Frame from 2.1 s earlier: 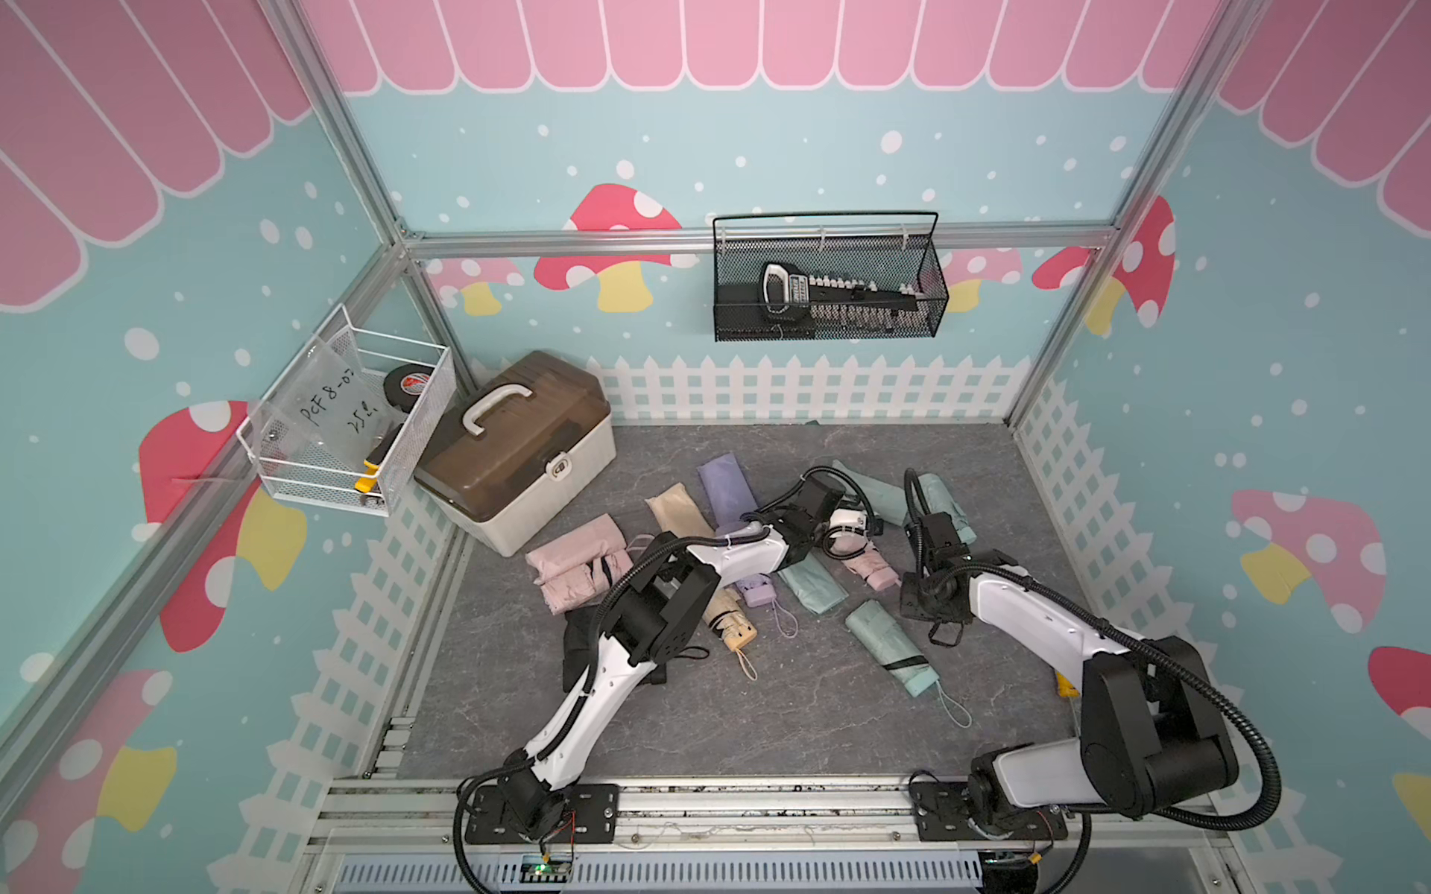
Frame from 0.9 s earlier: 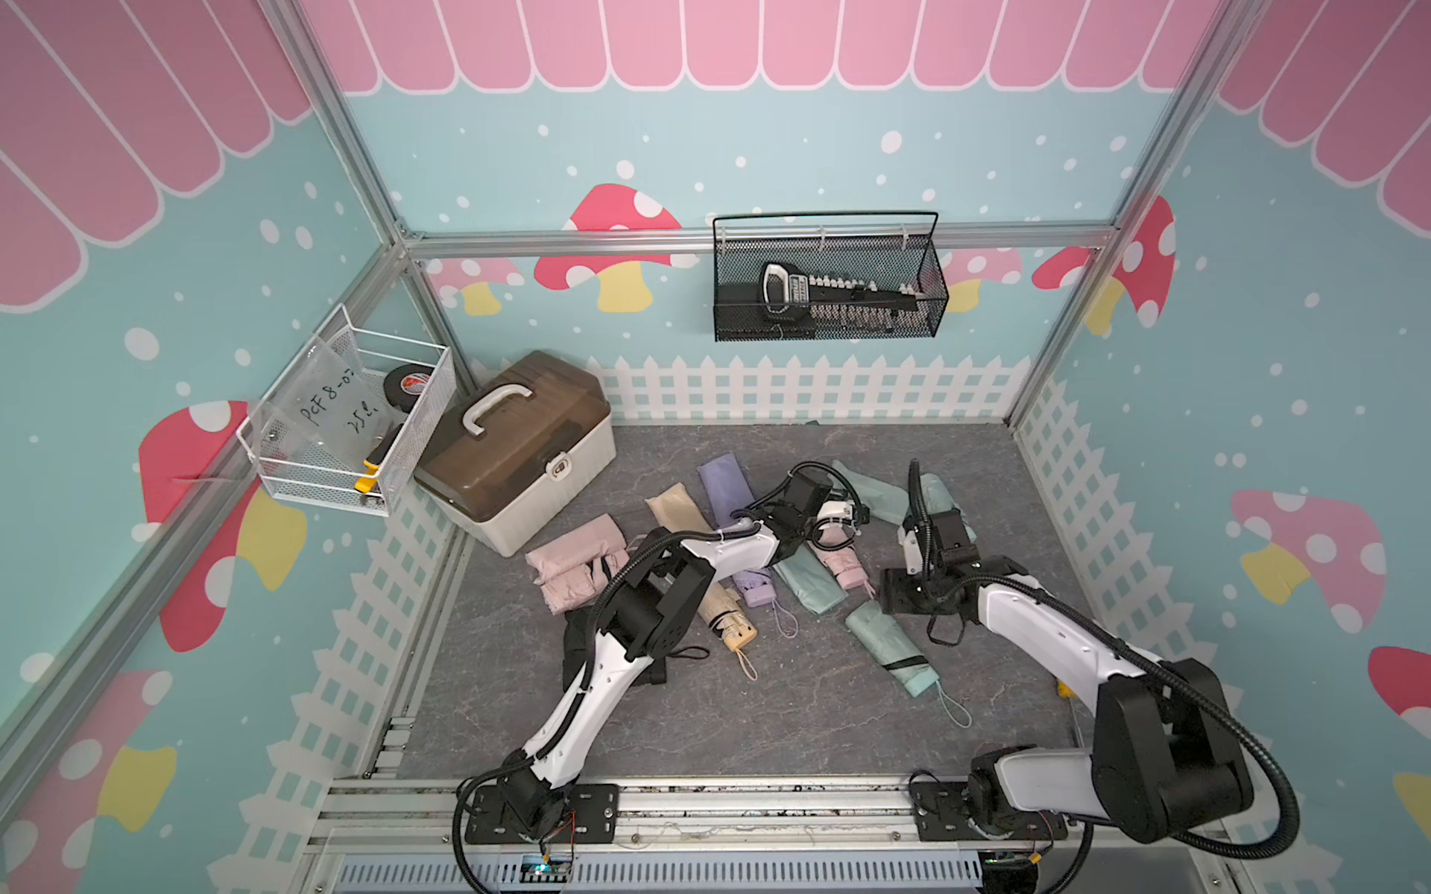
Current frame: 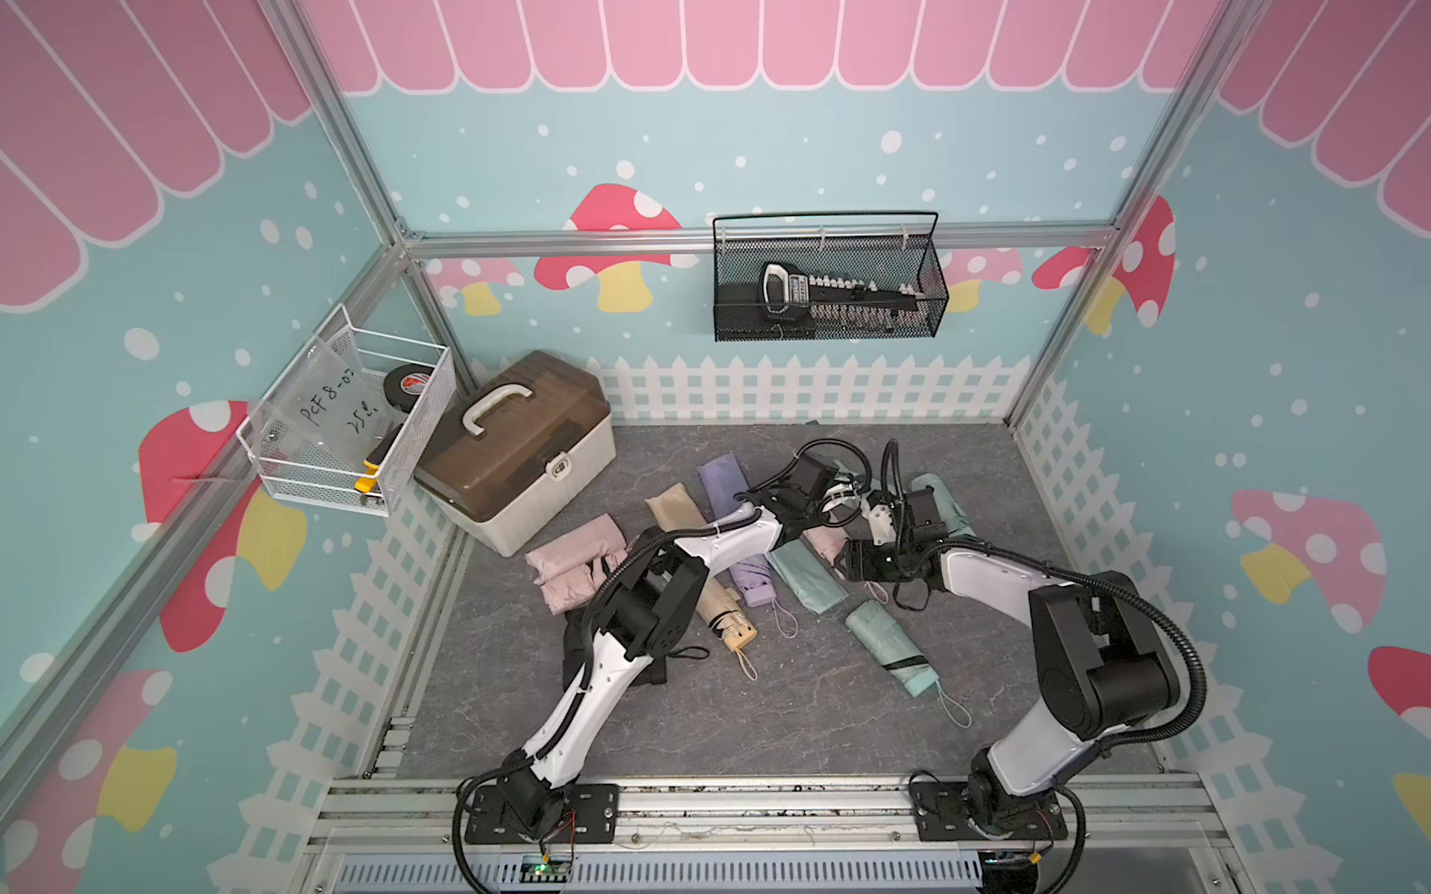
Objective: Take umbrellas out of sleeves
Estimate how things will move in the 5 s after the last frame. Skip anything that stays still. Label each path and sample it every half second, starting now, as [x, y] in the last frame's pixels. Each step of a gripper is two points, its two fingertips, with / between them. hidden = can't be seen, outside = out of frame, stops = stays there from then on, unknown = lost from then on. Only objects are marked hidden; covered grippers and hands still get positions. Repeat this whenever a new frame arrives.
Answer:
robot's left gripper: [812, 487]/[812, 489] [792, 488]/[793, 489] [799, 489]/[800, 490] [800, 478]/[802, 479] [802, 478]/[804, 479] [806, 480]/[807, 482] [811, 480]/[812, 482] [784, 460]/[784, 461] [782, 469]/[800, 483] [755, 481]/[777, 485] [774, 485]/[795, 489]
robot's right gripper: [836, 562]/[866, 563] [836, 558]/[867, 558] [825, 551]/[860, 548] [820, 557]/[852, 552] [826, 548]/[839, 545] [835, 565]/[849, 562] [848, 571]/[862, 568] [855, 595]/[887, 589] [836, 546]/[873, 540] [814, 511]/[842, 507] [840, 489]/[841, 489]

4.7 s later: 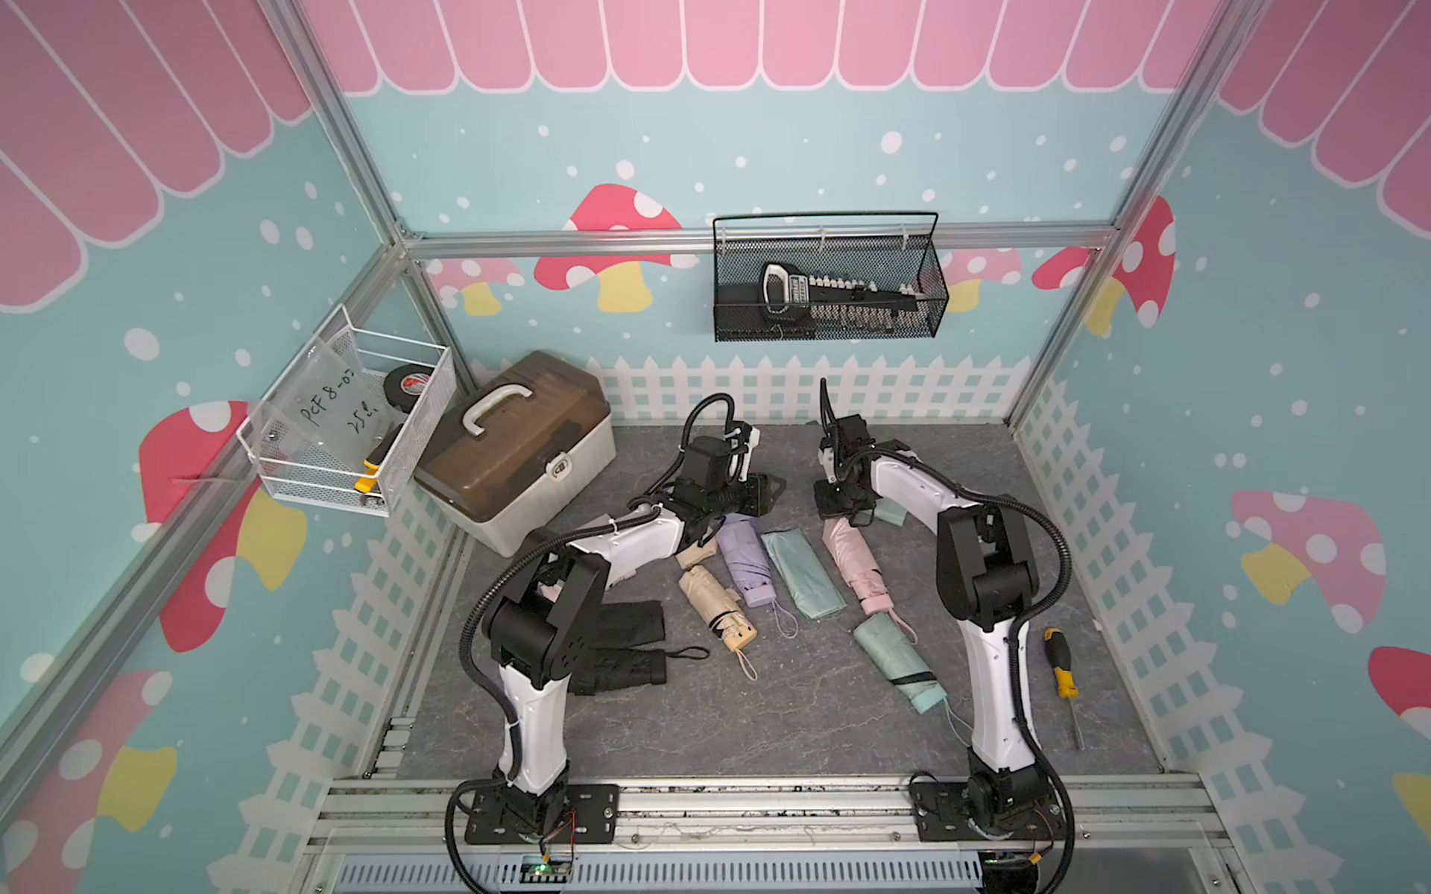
pink folded umbrella: [856, 568] [858, 541] [863, 531] [871, 532] [882, 533] [889, 538] [891, 586] [874, 565] [875, 562] [880, 560] [886, 554]
pink umbrella sleeve: [852, 557] [855, 528] [862, 519] [871, 521] [880, 521] [887, 520] [889, 545] [874, 527] [875, 539] [882, 538] [886, 530]
robot's left gripper: [763, 481]/[785, 485] [785, 495]/[805, 499] [842, 537]/[863, 552] [863, 541]/[883, 554] [876, 546]/[894, 556] [887, 552]/[890, 553] [888, 615]/[890, 616] [866, 572]/[869, 574] [869, 583]/[872, 585] [871, 578]/[880, 581] [880, 574]/[882, 574]
robot's right gripper: [829, 509]/[829, 509] [847, 462]/[848, 462] [859, 459]/[860, 459] [875, 465]/[876, 465] [881, 467]/[882, 467] [884, 463]/[885, 463] [877, 439]/[878, 440] [874, 482]/[908, 483] [864, 489]/[880, 491] [881, 491]/[882, 491] [883, 480]/[884, 481]

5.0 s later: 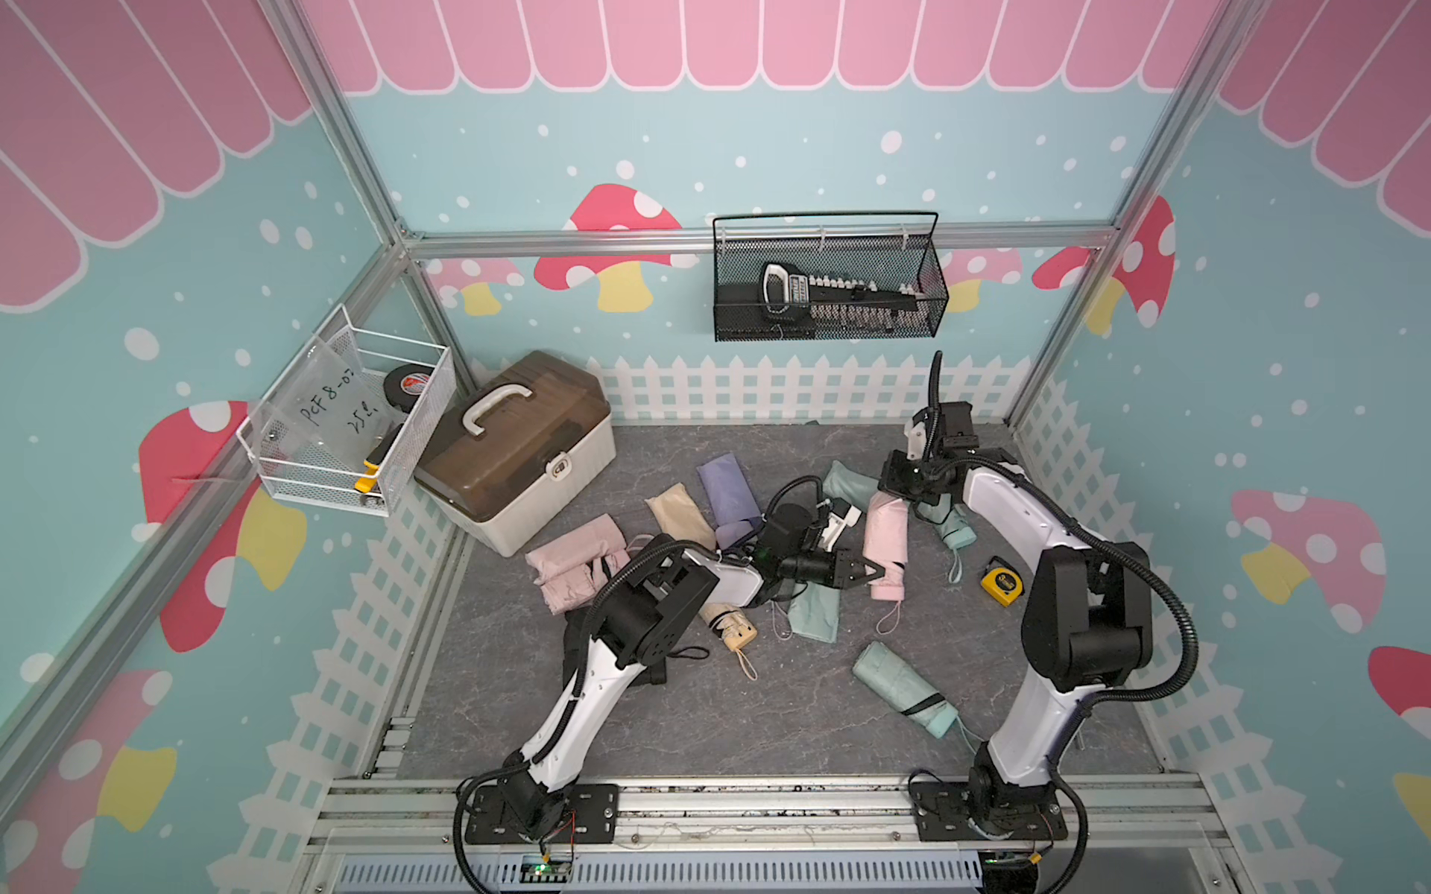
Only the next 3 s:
pink umbrella sleeve: [886, 530] [904, 504] [933, 522] [921, 573] stops
robot's left gripper: [880, 574]/[882, 574] [882, 603]/[884, 604] [870, 585]/[872, 586] [850, 567]/[882, 573] [700, 499]/[752, 516] [559, 555]/[617, 552] [546, 560]/[602, 556]
robot's right gripper: [883, 480]/[884, 481] [906, 449]/[907, 449] [938, 476]/[938, 476] [900, 520]/[938, 529] [932, 557]/[990, 566] [935, 560]/[993, 566] [928, 536]/[985, 538]

